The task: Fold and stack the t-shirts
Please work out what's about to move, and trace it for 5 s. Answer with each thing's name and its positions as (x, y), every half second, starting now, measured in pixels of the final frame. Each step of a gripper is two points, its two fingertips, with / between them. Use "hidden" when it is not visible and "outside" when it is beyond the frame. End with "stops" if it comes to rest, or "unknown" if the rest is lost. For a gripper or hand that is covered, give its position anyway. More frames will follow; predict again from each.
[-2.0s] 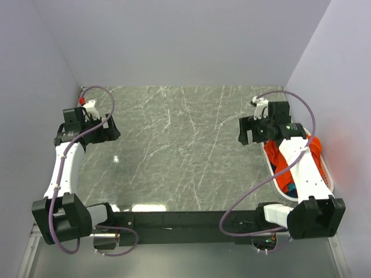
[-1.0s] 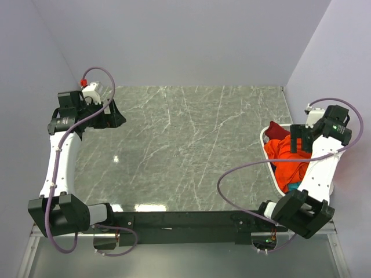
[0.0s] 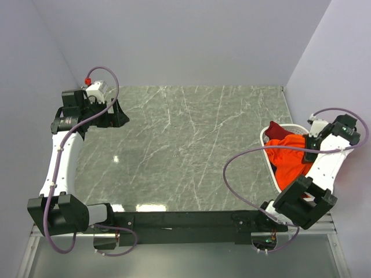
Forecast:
orange t-shirt: (293, 160) (296, 142) (246, 113) (191, 105) (190, 143) (190, 143) (188, 143) (184, 143) (180, 136) (176, 120) (172, 105)
robot's left gripper: (111, 118)/(129, 119) (111, 115)/(128, 114) (104, 106)/(122, 102) (99, 105)/(117, 103) (140, 139)/(151, 145) (160, 157)/(164, 158) (152, 151)/(152, 151) (148, 150)/(148, 150) (138, 141)/(138, 141) (120, 110)/(120, 110) (106, 87)/(106, 87)
robot's right gripper: (304, 162)/(304, 162) (310, 104)/(310, 104) (262, 57)/(262, 57) (210, 71)/(210, 71) (219, 128)/(228, 129) (206, 162)/(213, 158) (177, 160)/(185, 151) (172, 168)/(178, 160) (191, 143)/(191, 143) (223, 93)/(223, 93) (243, 66)/(243, 66)

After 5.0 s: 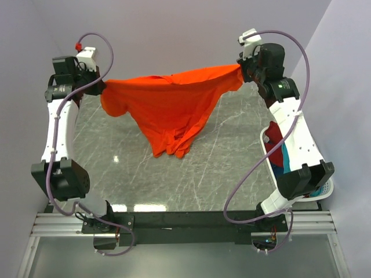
orange t-shirt: (172, 104) (177, 112) (184, 123) (190, 133) (168, 137) (163, 137) stops
robot's left gripper: (105, 86)/(105, 86) (105, 88)/(105, 88) (111, 95)/(111, 95) (120, 126)/(120, 126) (86, 143)/(98, 136) (104, 144)/(113, 147) (170, 170)/(170, 178) (187, 179)/(185, 187) (188, 179)/(188, 180) (193, 159)/(193, 162) (183, 153)/(184, 160)
robot's right gripper: (244, 66)/(244, 66) (287, 42)/(287, 42) (323, 14)/(323, 14) (213, 47)/(213, 47) (179, 90)/(188, 79) (199, 119)/(206, 113) (207, 143)/(210, 142) (207, 140)/(210, 139) (209, 139)/(212, 138) (212, 137)/(215, 137) (212, 137)/(215, 137)

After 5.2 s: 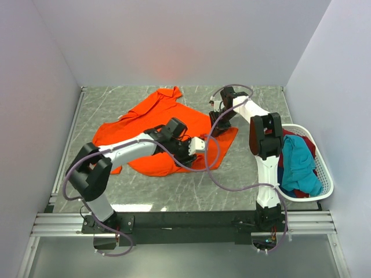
orange t-shirt: (163, 136) (163, 136) (164, 136) (164, 136) (164, 136) (165, 138) (165, 141) (166, 142) (166, 142) (169, 145) (172, 147)
robot's left gripper: (191, 157)/(191, 166) (188, 159)/(189, 166) (188, 157)/(189, 164) (192, 161)/(192, 168) (189, 166)/(190, 166) (191, 168)/(191, 168) (207, 189)/(207, 193) (168, 155)/(171, 162) (112, 139)/(118, 141) (108, 155)/(113, 157) (109, 131)/(117, 133)
robot's right gripper: (212, 136)/(215, 136) (213, 136)/(217, 136) (213, 136)/(217, 136) (213, 136)/(217, 136) (214, 136)/(217, 136) (214, 136)/(217, 136) (217, 136)/(221, 136) (221, 140)/(227, 139) (207, 160)/(211, 156) (219, 153)/(222, 148) (225, 144)/(229, 138)

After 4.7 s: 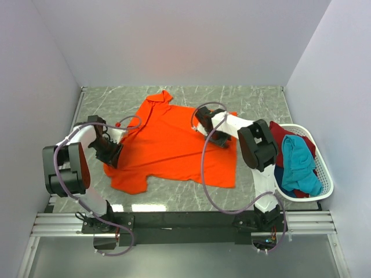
robot's left gripper: (110, 164)/(116, 167) (121, 116)/(129, 119) (142, 120)/(149, 123) (142, 126)/(143, 127) (126, 108)/(126, 108) (108, 114)/(115, 116) (130, 98)/(135, 99) (125, 110)/(127, 110) (115, 121)/(121, 121) (143, 104)/(149, 107) (141, 108)/(147, 110)
robot's right gripper: (227, 146)/(230, 141) (217, 143)/(222, 138) (217, 154)/(222, 151) (218, 160)/(223, 157) (220, 162)/(225, 159) (221, 160)/(226, 157) (219, 141)/(222, 139) (221, 146)/(223, 145) (218, 146)/(221, 144) (208, 155)/(211, 154) (209, 158)/(211, 157)

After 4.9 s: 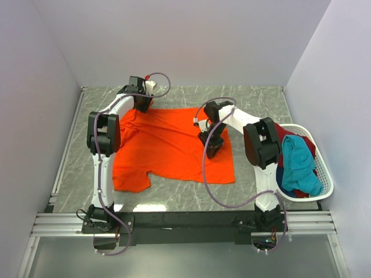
robot's left gripper: (141, 108)/(147, 111) (140, 103)/(145, 105) (135, 99)/(140, 102) (131, 96)/(135, 98) (131, 92)/(135, 92) (133, 104)/(137, 104) (130, 99)/(138, 99) (126, 87)/(140, 88) (116, 133)/(123, 138) (120, 185)/(123, 195) (122, 185)/(122, 190)
robot's right gripper: (209, 158)/(211, 157) (209, 158)/(212, 157) (209, 158)/(212, 157) (210, 157)/(212, 156) (210, 113)/(211, 113) (206, 120)/(206, 120) (209, 121)/(210, 122) (218, 110)/(223, 111) (211, 138)/(217, 136) (211, 155)/(215, 153) (213, 153)/(217, 152)

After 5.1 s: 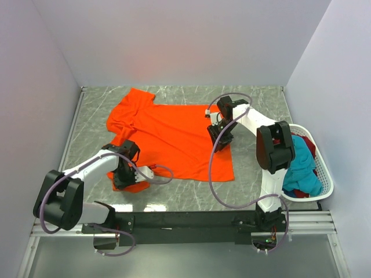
robot's left gripper: (122, 188)/(122, 189) (129, 157)/(132, 164) (125, 177)/(126, 180) (129, 175)/(129, 179) (134, 152)/(135, 153) (126, 155)/(128, 159) (130, 169)/(131, 174) (131, 153)/(133, 159) (129, 162)/(129, 163) (125, 187)/(125, 190) (123, 170)/(125, 176)
robot's right gripper: (215, 152)/(219, 150) (216, 150)/(220, 149) (216, 150)/(220, 149) (216, 152)/(220, 151) (217, 142)/(221, 140) (216, 144)/(220, 143) (210, 151)/(213, 150) (211, 153)/(214, 152) (212, 153)/(215, 152) (217, 153)/(220, 152) (223, 159)/(226, 158)

